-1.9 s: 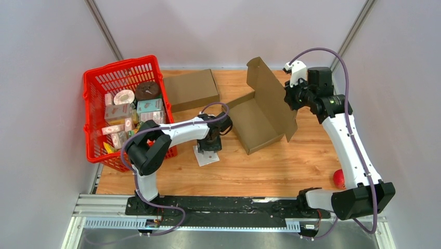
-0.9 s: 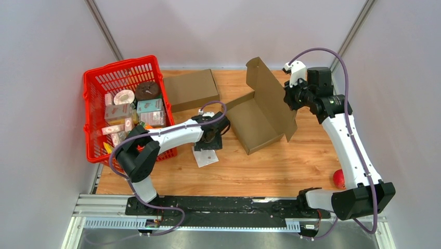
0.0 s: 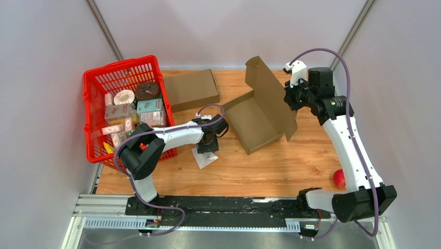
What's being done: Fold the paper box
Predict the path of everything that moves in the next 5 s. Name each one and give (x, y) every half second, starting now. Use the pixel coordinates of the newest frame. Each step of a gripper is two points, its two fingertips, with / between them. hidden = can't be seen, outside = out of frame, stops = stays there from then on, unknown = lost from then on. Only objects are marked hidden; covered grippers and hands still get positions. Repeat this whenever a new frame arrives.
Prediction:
brown cardboard box with lid flaps: (263, 111) (262, 111) (254, 119) (252, 128) (253, 128) (253, 127) (252, 126) stops
small white plastic packet: (205, 157) (208, 149) (229, 126) (228, 143) (228, 146) (229, 147) (231, 146) (228, 145) (226, 144) (228, 145) (231, 146)
robot's left gripper: (204, 152)/(212, 151) (214, 142)/(214, 142) (236, 110)/(250, 112) (210, 83)/(224, 90) (225, 99)/(228, 102) (222, 102)/(222, 102) (222, 103)/(222, 103) (222, 100)/(222, 100) (219, 99)/(219, 99) stops
robot's right gripper: (286, 99)/(286, 99) (283, 100)/(283, 99) (276, 104)/(276, 104) (273, 111)/(273, 111) (273, 109)/(274, 108) (276, 105)/(288, 100) (282, 110)/(294, 106) (286, 111)/(290, 110) (281, 113)/(287, 113) (280, 111)/(282, 112) (281, 110)/(284, 111)

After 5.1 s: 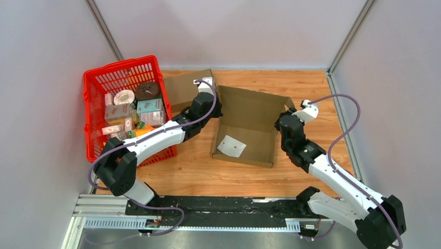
brown cardboard box with lid flaps: (249, 125) (249, 129) (249, 131) (249, 132) (250, 133) (251, 135) (250, 138) (250, 140) (248, 143) stops
robot's left gripper: (220, 104)/(220, 104) (218, 109)/(218, 109) (219, 110)/(219, 110) (219, 111)/(219, 111) (222, 111)/(222, 111) (224, 115)/(224, 115) (223, 118)/(223, 118) (222, 119)/(222, 119) (218, 128)/(221, 129) (206, 138)/(211, 140) (227, 120)/(229, 121)
robot's right gripper: (283, 114)/(285, 115) (281, 120)/(284, 122) (279, 124)/(281, 126) (280, 128)/(282, 130) (276, 136)/(279, 137) (273, 140)/(289, 148) (279, 125)/(302, 130) (253, 123)/(272, 111) (258, 130)/(264, 124) (251, 143)/(259, 133) (239, 159)/(253, 151)

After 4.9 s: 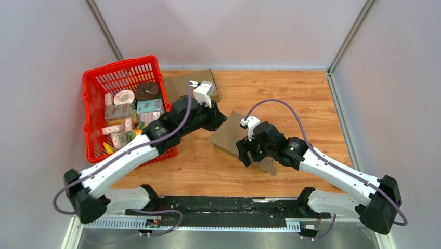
brown cardboard box with lid flaps: (244, 142) (250, 143) (253, 144) (253, 144) (254, 143) (257, 143) (258, 141) (258, 140) (259, 140) stops
robot's left gripper: (224, 117)/(226, 118) (226, 144)/(227, 145) (224, 142)/(226, 143) (223, 117)/(232, 120) (222, 127)/(233, 130) (225, 131)/(235, 132) (227, 132)/(237, 132) (230, 131)/(239, 130) (230, 132)/(239, 130) (229, 126)/(238, 123) (235, 127)/(241, 124)
robot's right gripper: (240, 158)/(253, 149) (251, 155)/(260, 157) (269, 153)/(273, 156) (278, 147)/(285, 153) (280, 152)/(282, 154) (284, 152)/(286, 154) stops

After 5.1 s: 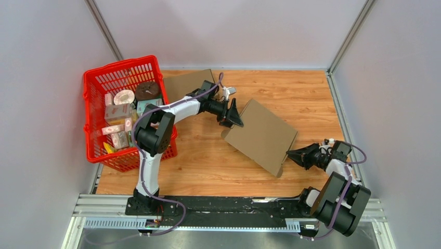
brown cardboard box with lid flaps: (260, 137) (255, 131) (250, 126) (249, 127) (248, 127) (245, 127) (246, 129) (257, 130) (254, 141) (251, 152) (248, 157)
robot's left gripper: (237, 128)/(244, 126) (237, 130)/(243, 127) (228, 129)/(235, 122) (226, 126)/(232, 117) (224, 128)/(230, 119) (217, 128)/(223, 117) (202, 111)/(206, 99) (199, 100)/(203, 98) (204, 129)/(209, 133) (206, 120)/(213, 126) (216, 125)/(221, 130)
robot's right gripper: (287, 152)/(287, 153) (284, 146)/(290, 157) (242, 139)/(261, 129) (235, 144)/(249, 126) (237, 137)/(246, 126) (236, 140)/(245, 129) (250, 143)/(262, 133) (258, 134)/(271, 125) (239, 147)/(248, 137) (238, 152)/(246, 142) (238, 153)/(246, 143)

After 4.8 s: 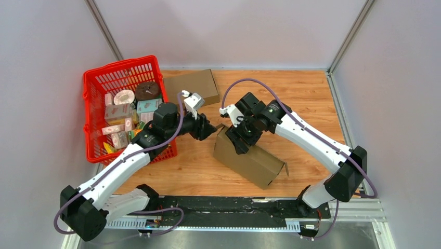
robot's left gripper: (210, 122)/(217, 128) (219, 126)/(219, 126) (220, 128)/(220, 128) (217, 133)/(217, 133) (217, 132)/(217, 132) (215, 134)/(215, 134) (211, 133)/(211, 133) (212, 135)/(212, 135) stops
robot's right gripper: (238, 152)/(246, 143) (236, 153)/(244, 143) (234, 154)/(244, 142) (234, 154)/(244, 142) (233, 155)/(243, 142) (232, 154)/(242, 141) (248, 153)/(269, 144) (270, 160)/(280, 159) (277, 167)/(278, 167) (278, 169)/(278, 169) (273, 168)/(279, 169)

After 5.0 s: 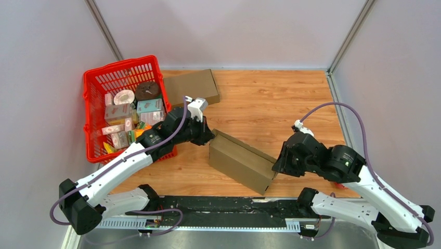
robot's left gripper: (214, 136)/(214, 136) (214, 136)/(214, 136) (215, 136)/(215, 136) (214, 136)/(214, 136) (213, 137)/(213, 137) (212, 138)/(212, 138) (211, 139)/(211, 139) (211, 143)/(211, 143) stops

